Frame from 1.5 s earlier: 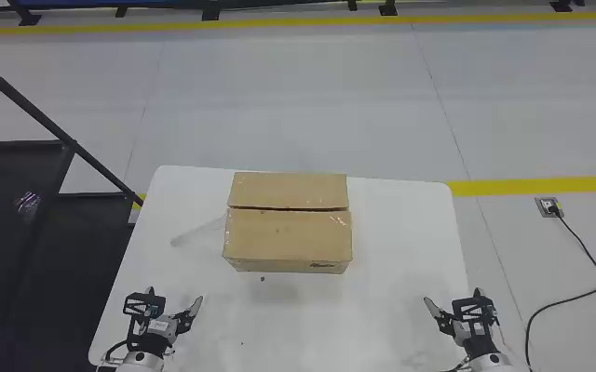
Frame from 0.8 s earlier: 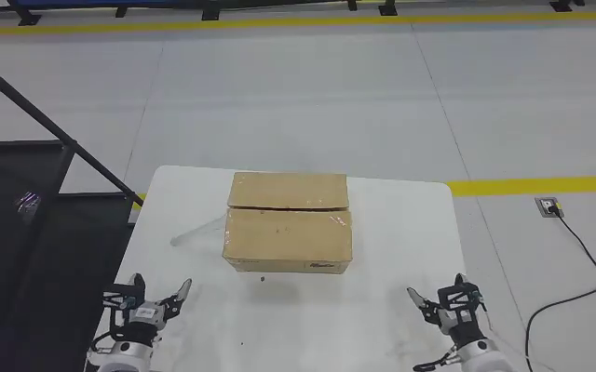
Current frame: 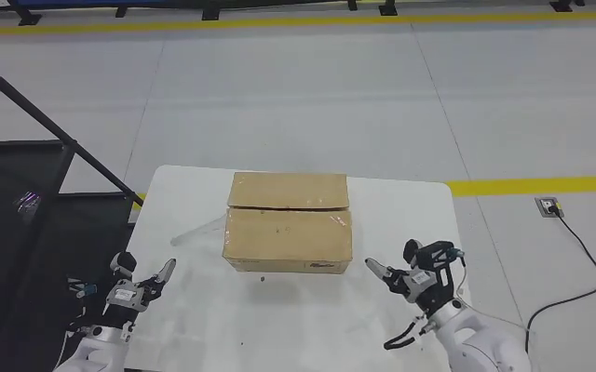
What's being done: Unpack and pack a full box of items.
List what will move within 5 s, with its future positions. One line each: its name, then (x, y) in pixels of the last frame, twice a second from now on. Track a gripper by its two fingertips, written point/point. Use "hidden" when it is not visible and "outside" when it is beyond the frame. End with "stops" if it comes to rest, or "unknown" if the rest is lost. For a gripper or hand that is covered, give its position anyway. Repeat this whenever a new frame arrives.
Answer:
cardboard box: (288, 222) (288, 222) (288, 222) (287, 227) (287, 235) (287, 235) (287, 232) (288, 228) (288, 224) (287, 228) (286, 223)
robot's left gripper: (122, 253)/(177, 261) (142, 236)/(189, 245) (145, 237)/(191, 246) (150, 233)/(197, 246) (188, 254)/(230, 285) (190, 256)/(232, 287) (195, 255)/(237, 286) (193, 254)/(237, 282) (190, 259)/(235, 286) (185, 262)/(230, 286) (152, 255)/(201, 274)
robot's right gripper: (365, 263)/(411, 244) (360, 230)/(372, 215) (349, 224)/(349, 215) (349, 280)/(336, 247) (332, 320)/(329, 284) (345, 248)/(328, 245) (336, 204)/(333, 225) (327, 163)/(332, 181) (312, 141)/(337, 154) (312, 146)/(340, 160) (282, 172)/(297, 183)

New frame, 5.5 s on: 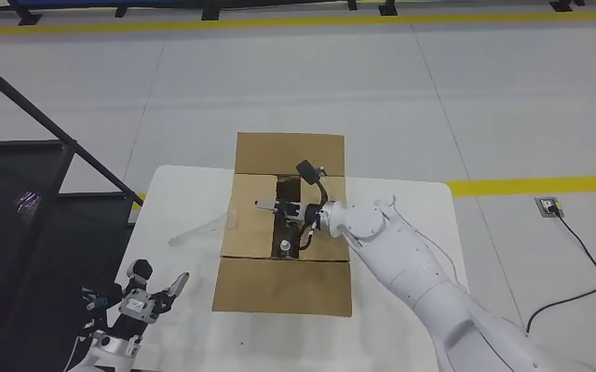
robot's left gripper: (139, 261)/(189, 275) (159, 255)/(209, 279) (185, 234)/(238, 259) (164, 224)/(220, 239) (134, 241)/(190, 247) (126, 241)/(183, 245) (113, 217)/(180, 231) (228, 205)/(279, 232) (246, 211)/(292, 233) (276, 215)/(311, 224) (296, 222)/(324, 222)
robot's right gripper: (256, 202)/(281, 215) (257, 177)/(264, 205) (238, 175)/(243, 203) (241, 186)/(243, 209) (254, 213)/(255, 211) (278, 227)/(274, 216) (298, 241)/(296, 215) (361, 246)/(358, 218) (366, 249)/(363, 221) (373, 248)/(367, 221) (386, 252)/(379, 226)

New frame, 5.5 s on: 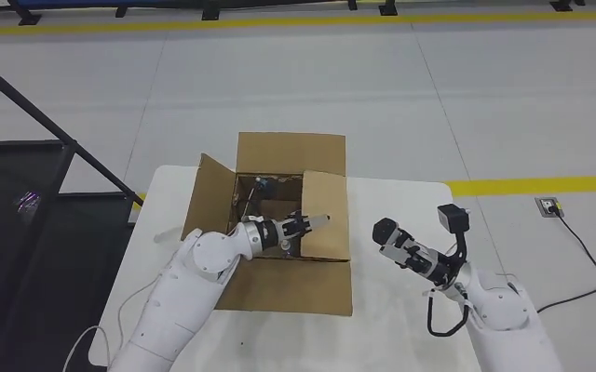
dark spray can: hidden hidden hidden hidden hidden hidden hidden (298, 225) (291, 210) (306, 189) (440, 194)
robot's left gripper: (306, 219)/(329, 217) (332, 202)/(360, 205) (361, 208)/(398, 213) (369, 215)/(407, 220) (326, 172)/(356, 176) (197, 184)/(214, 190) (149, 216)/(154, 221) (145, 220)/(148, 225) stops
robot's right gripper: (383, 250)/(376, 225) (414, 245)/(404, 216) (449, 245)/(443, 220) (449, 245)/(443, 220) (393, 232)/(411, 203) (292, 238)/(328, 199) (273, 230)/(314, 201) (283, 233)/(322, 211) (281, 212)/(292, 206) (300, 187)/(313, 181) (439, 187)/(457, 188)

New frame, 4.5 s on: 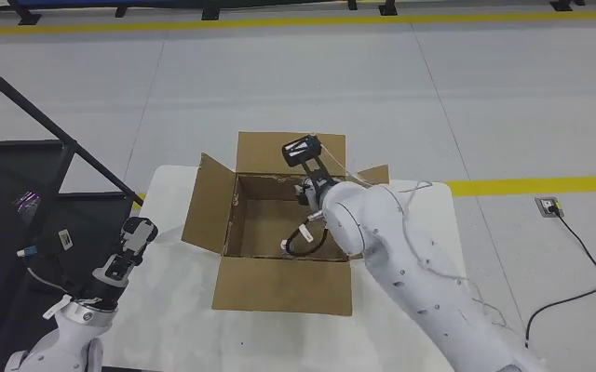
dark spray can: (306, 189) (440, 194) (434, 226) (431, 239) (431, 239) (431, 239) (431, 239) (431, 239) (431, 239) hidden (431, 239)
small clear bottle with white cap: (286, 249) (286, 249) (286, 249) (286, 249) (286, 249) (286, 249) (286, 249) (290, 236) (297, 214) (367, 218) (407, 251)
robot's right gripper: (300, 187)/(313, 181) (439, 187)/(457, 188) (429, 231)/(443, 231) (412, 229)/(455, 231) (322, 204)/(376, 181) (259, 252)/(303, 227) (265, 256)/(305, 237) (276, 242)/(285, 237) (270, 213)/(281, 208) (380, 211)/(393, 210) (408, 259)/(419, 259)

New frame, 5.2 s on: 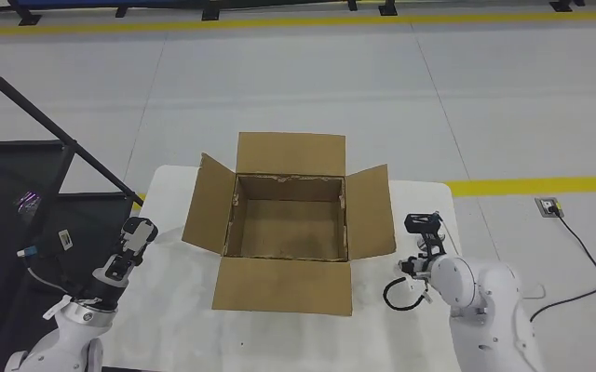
small clear bottle with white cap: (409, 267) (410, 269) (412, 272) (412, 272) (412, 272) (412, 272) (412, 272) (412, 272) (413, 268) (401, 236) (345, 191)
robot's left gripper: (145, 220)/(148, 225) (145, 220)/(148, 225) (145, 220)/(148, 225) (145, 220)/(148, 225) (137, 224)/(141, 225) (137, 225)/(140, 226) (137, 225)/(140, 226) (137, 225)/(140, 226) (137, 225)/(140, 226) (137, 225)/(140, 226) (123, 231)/(122, 231)
robot's right gripper: (404, 264)/(414, 264) (410, 267)/(421, 267) (396, 267)/(431, 270) (397, 223)/(459, 225) (350, 209)/(398, 205) (340, 216)/(387, 210) (389, 247)/(447, 243) (394, 265)/(448, 267) (399, 264)/(438, 268) (409, 238)/(420, 237) (342, 172)/(355, 167)

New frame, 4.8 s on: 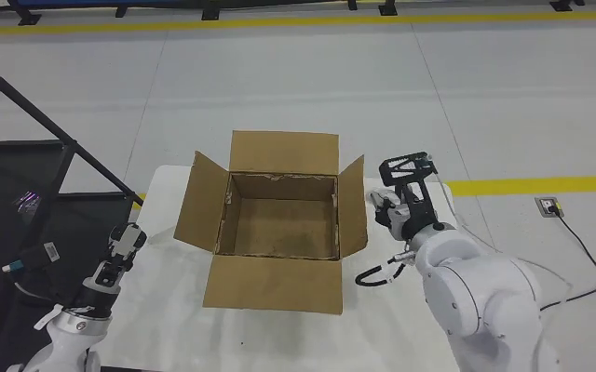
dark spray can: hidden (431, 239) (431, 239) (431, 239) (431, 239) (431, 239) (431, 239) (431, 239) (420, 236) (366, 223) (313, 210)
small clear bottle with white cap: (379, 197) (293, 181) (276, 228) hidden hidden hidden (273, 227) stops
robot's left gripper: (133, 227)/(135, 228) (109, 236)/(105, 234) stops
robot's right gripper: (377, 194)/(390, 191) (290, 178)/(301, 172) (268, 223)/(277, 217) (256, 230)/(283, 211) (234, 212)/(271, 189) (261, 198)/(310, 173) (408, 206)/(473, 213) (415, 229)/(467, 242) (424, 232)/(447, 237) (394, 177)/(408, 176) (297, 184)/(310, 177)

